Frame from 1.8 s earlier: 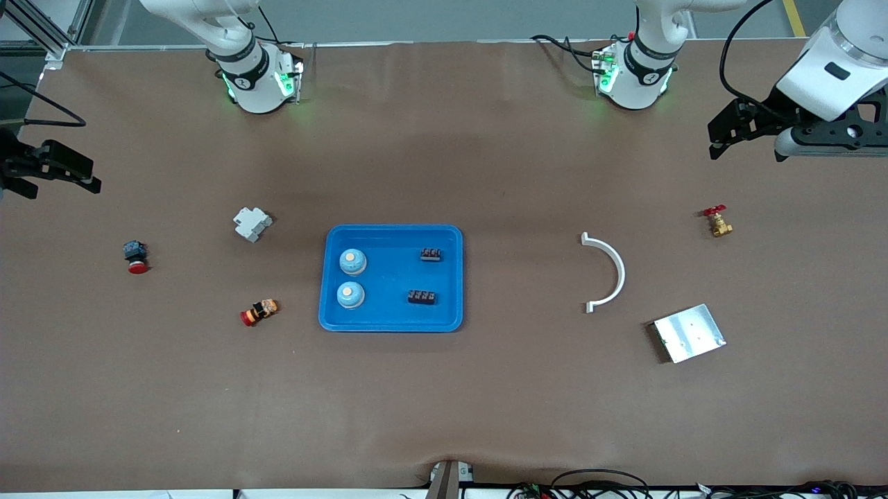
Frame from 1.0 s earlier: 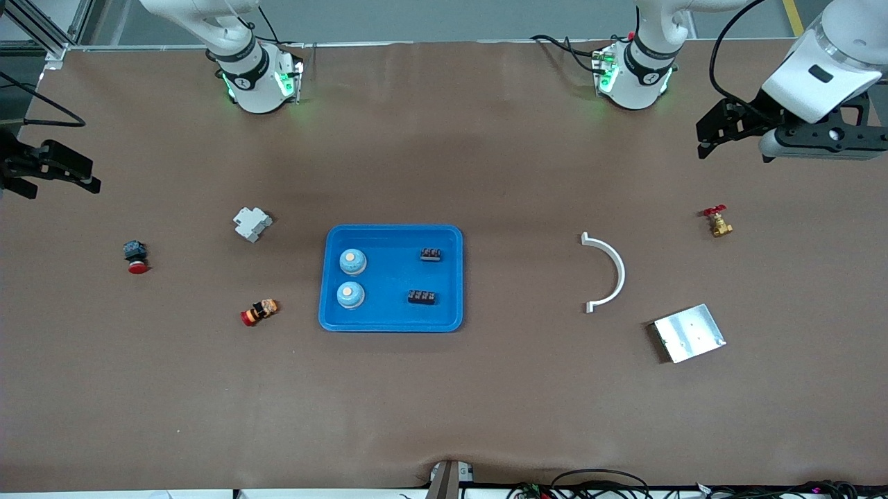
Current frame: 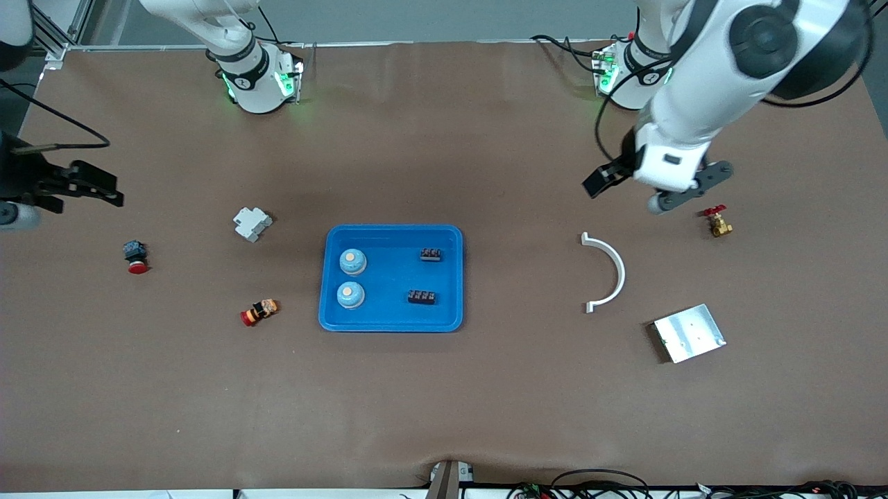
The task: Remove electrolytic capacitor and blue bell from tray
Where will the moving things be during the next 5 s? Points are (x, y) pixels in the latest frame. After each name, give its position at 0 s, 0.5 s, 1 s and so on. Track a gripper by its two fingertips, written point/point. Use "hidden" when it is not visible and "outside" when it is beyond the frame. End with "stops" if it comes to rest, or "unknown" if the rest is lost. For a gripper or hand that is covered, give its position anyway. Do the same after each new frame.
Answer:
blue bell: (352, 261) (352, 261) (352, 261) (352, 261) (352, 261) (352, 261) (352, 261) (352, 261) (352, 261) (347, 267) (298, 264)
robot's left gripper: (592, 194)/(632, 172) (531, 216)/(557, 183) (506, 234)/(519, 194) (479, 247)/(483, 208) (454, 256)/(457, 218) (438, 271)/(441, 235) (427, 279)/(431, 245) (426, 278)/(430, 245) (425, 275)/(430, 243) (428, 271)/(431, 248) (431, 266)/(434, 254)
robot's right gripper: (65, 208)/(121, 201) (177, 248)/(226, 241) (255, 272)/(296, 279) (307, 264)/(342, 277) (330, 255)/(362, 270) (335, 252)/(365, 268) (339, 253)/(368, 269) (341, 252)/(371, 268) (346, 254)/(370, 268) (348, 260)/(368, 271) (291, 261)/(314, 269)

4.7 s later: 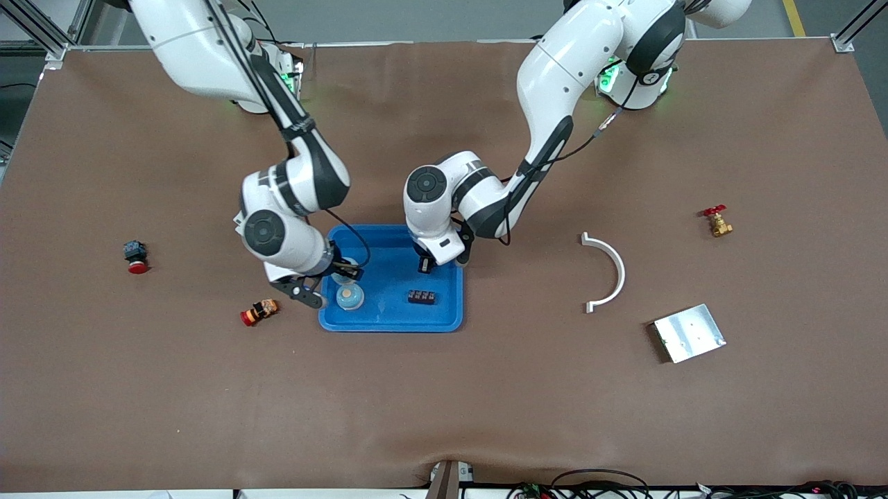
blue bell: (344, 270) (260, 259) (187, 249) (173, 247) stops
robot's left gripper: (428, 267)/(431, 254) (435, 264)/(440, 252) (458, 254)/(470, 246) (506, 257)/(520, 253) (547, 263)/(561, 262) (579, 266)/(593, 268) (583, 267)/(596, 268) (579, 272)/(591, 274) (576, 273)/(598, 277) (572, 274)/(609, 270) (528, 282)/(554, 258)
robot's right gripper: (336, 262)/(357, 273) (237, 257)/(261, 261) (174, 245)/(199, 244) (162, 246)/(185, 242) (158, 248)/(186, 244) (142, 264)/(180, 258) (239, 265)/(277, 271) (325, 266)/(356, 283) (342, 277)/(368, 300) (342, 279)/(365, 306) (340, 282)/(362, 309)

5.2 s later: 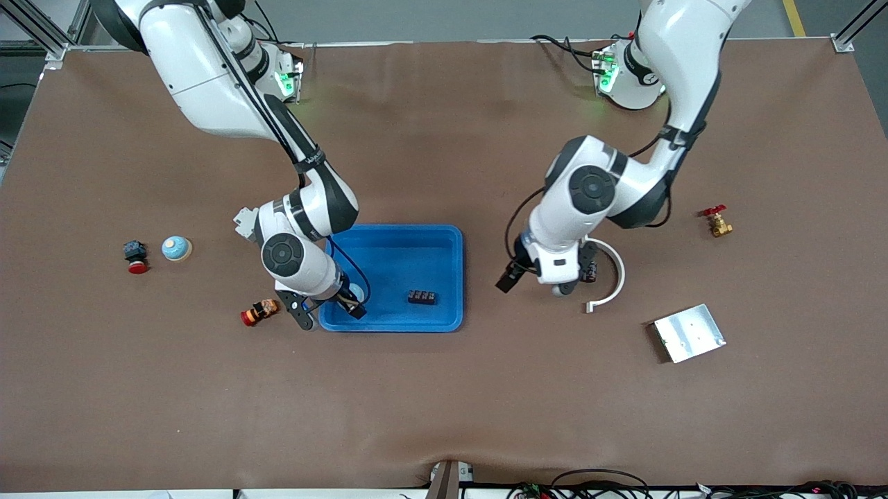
blue bell: (350, 295) (349, 295) (302, 288) (224, 292) (212, 293) (222, 295) stops
robot's left gripper: (501, 285)/(521, 255) (469, 299)/(479, 263) (455, 308)/(459, 271) (438, 308)/(440, 273) (423, 321)/(425, 287) (418, 318)/(422, 286) (418, 317)/(422, 286) (416, 311)/(420, 296) (419, 304)/(424, 292) (426, 288)/(436, 279) (457, 282)/(470, 277)
robot's right gripper: (340, 283)/(361, 309) (343, 288)/(358, 306) (291, 283)/(313, 294) (200, 290)/(224, 291) (208, 294)/(231, 295) (200, 294)/(234, 295) (139, 269)/(180, 271) (58, 209)/(109, 213) (45, 197)/(100, 203) (37, 210)/(92, 217) (27, 212)/(82, 221)

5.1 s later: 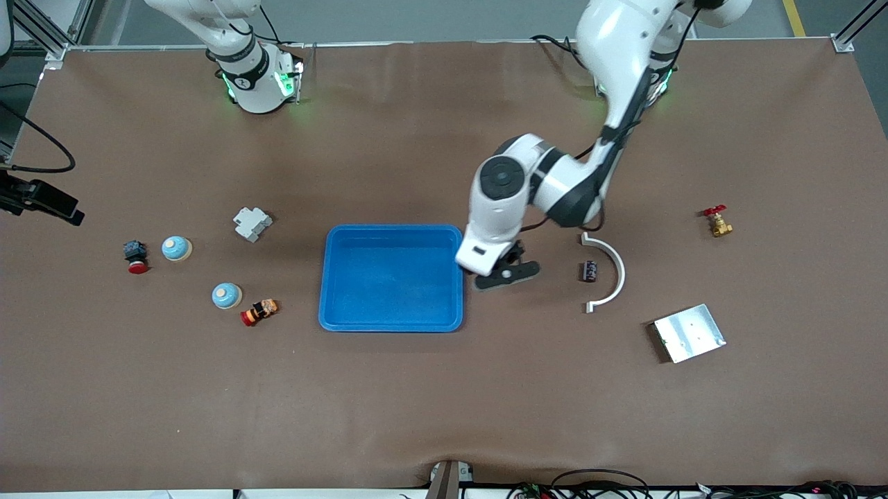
robot's left gripper: (477, 275)/(491, 271) (550, 254)/(565, 253) (614, 251)/(629, 253) (645, 254)/(660, 257) (641, 263)/(655, 266) (643, 268)/(657, 271) (641, 267)/(655, 270) (633, 267)/(669, 274) (647, 266)/(685, 273) (654, 274)/(693, 279) (684, 274)/(728, 277)

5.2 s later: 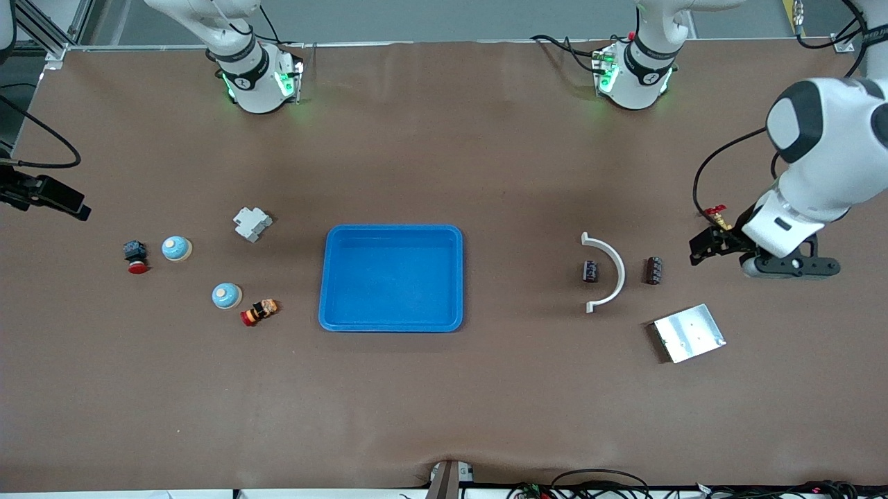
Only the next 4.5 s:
robot's left gripper: (694, 263)/(740, 264) (719, 233)/(768, 234) (736, 201)/(791, 205) (752, 196)/(811, 201) (763, 191)/(826, 195) (758, 196)/(822, 201) (756, 195)/(820, 201) (754, 196)/(816, 200) (759, 198)/(821, 198) (762, 198)/(824, 198)

